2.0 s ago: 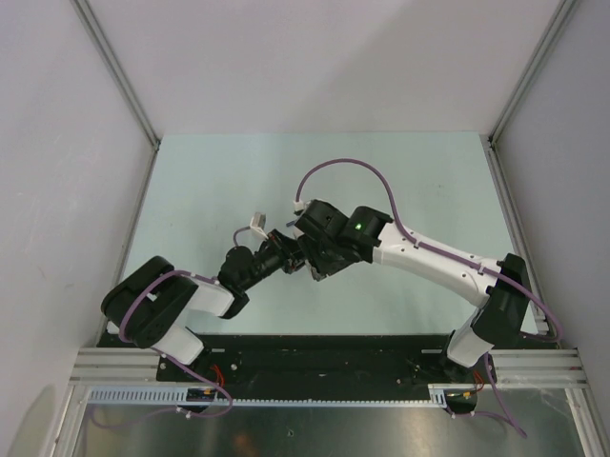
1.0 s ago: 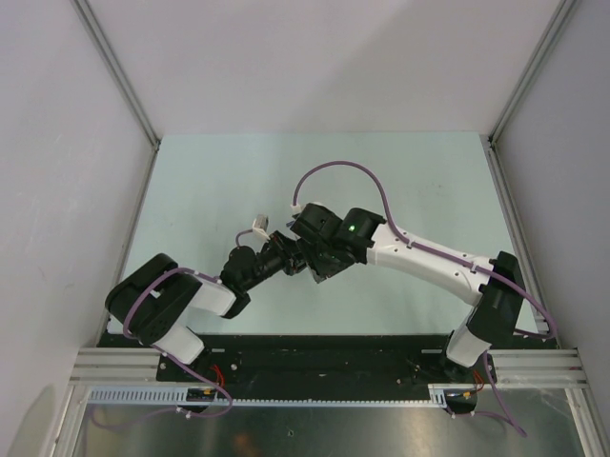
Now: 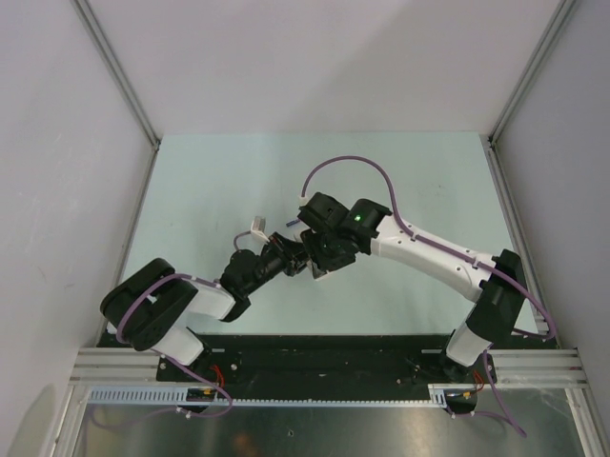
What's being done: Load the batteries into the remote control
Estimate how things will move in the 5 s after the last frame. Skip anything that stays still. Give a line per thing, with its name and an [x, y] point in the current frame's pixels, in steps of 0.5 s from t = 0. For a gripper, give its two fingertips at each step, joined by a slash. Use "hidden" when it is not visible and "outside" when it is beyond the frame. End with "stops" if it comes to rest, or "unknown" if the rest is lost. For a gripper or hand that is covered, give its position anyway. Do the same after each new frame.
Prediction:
white remote control: [314, 254] [314, 254] [315, 254] [316, 256] [316, 257] [316, 257] [316, 257] [316, 257] [316, 255] [310, 244] [308, 238]
robot's left gripper: [322, 249]/[323, 246] [322, 249]/[323, 246] [324, 250]/[324, 247] [325, 252]/[325, 249] [325, 253]/[326, 250] [325, 253]/[326, 250] [325, 253]/[326, 250] [325, 253]/[326, 250] [324, 251]/[324, 248] [317, 239]/[317, 236] [315, 232]/[315, 229]
robot's right gripper: [318, 274]/[332, 269] [318, 274]/[332, 268] [320, 273]/[334, 267] [319, 271]/[338, 263] [319, 269]/[338, 260] [317, 269]/[339, 259] [318, 268]/[337, 260] [316, 271]/[334, 263] [321, 247]/[348, 241] [323, 238]/[346, 244] [314, 239]/[331, 245]

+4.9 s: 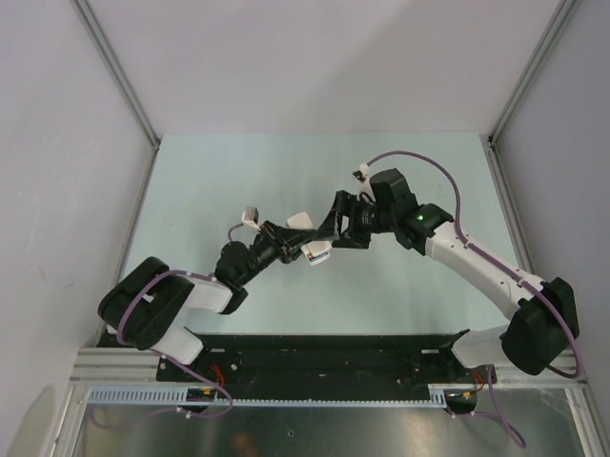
robot's left gripper: [316, 233]/[315, 230] [313, 229]/[313, 226] [313, 229]/[313, 226] [313, 229]/[313, 226] [316, 234]/[316, 231] [320, 236]/[320, 233] [323, 239]/[322, 236] stops
robot's right gripper: [314, 237]/[332, 243] [314, 244]/[329, 250] [313, 246]/[325, 252] [313, 248]/[326, 254] [314, 254]/[326, 259] [316, 262]/[326, 266] [317, 263]/[325, 266] [317, 264]/[322, 266] [313, 263]/[321, 267] [310, 259]/[323, 265] [319, 250]/[332, 257]

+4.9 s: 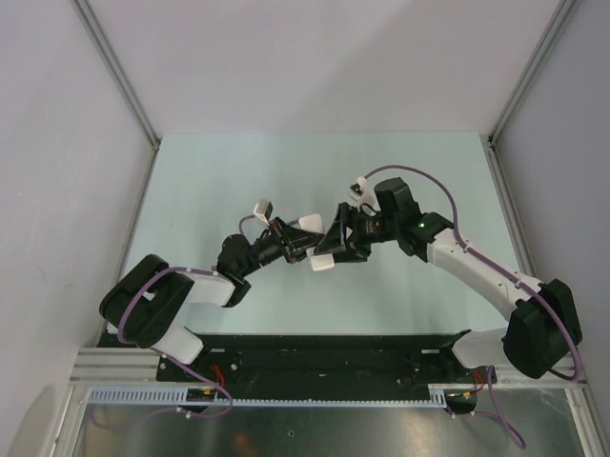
white remote control: [316, 243] [314, 243] [314, 243] [314, 241] [314, 240] [314, 239] [314, 239] [315, 237] [315, 230] stops
robot's left gripper: [326, 238]/[325, 235] [322, 238]/[321, 236] [322, 239]/[321, 236] [322, 236]/[321, 233] [322, 235]/[322, 232] [323, 234]/[322, 231] [323, 234]/[322, 231] [324, 232]/[324, 229] [324, 222]/[324, 220] stops
robot's right gripper: [315, 252]/[329, 259] [326, 251]/[337, 257] [323, 254]/[332, 259] [321, 258]/[328, 261] [317, 259]/[322, 261] [312, 258]/[317, 261] [314, 251]/[328, 257] [312, 246]/[336, 241] [321, 255]/[346, 245] [316, 255]/[341, 245] [318, 255]/[338, 245]

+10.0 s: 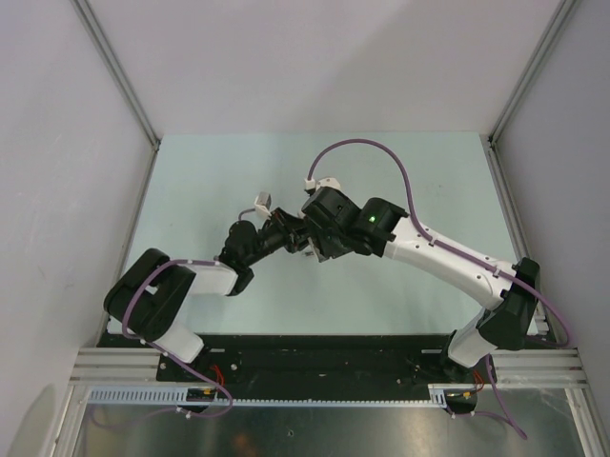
robot's right gripper: [321, 251]/[338, 244] [317, 247]/[334, 241] [317, 248]/[334, 242] [316, 248]/[333, 242] [315, 248]/[334, 242] [314, 248]/[336, 241] [312, 238]/[341, 230] [333, 219]/[358, 223] [324, 232]/[341, 239] [321, 238]/[335, 245] [317, 238]/[329, 244]

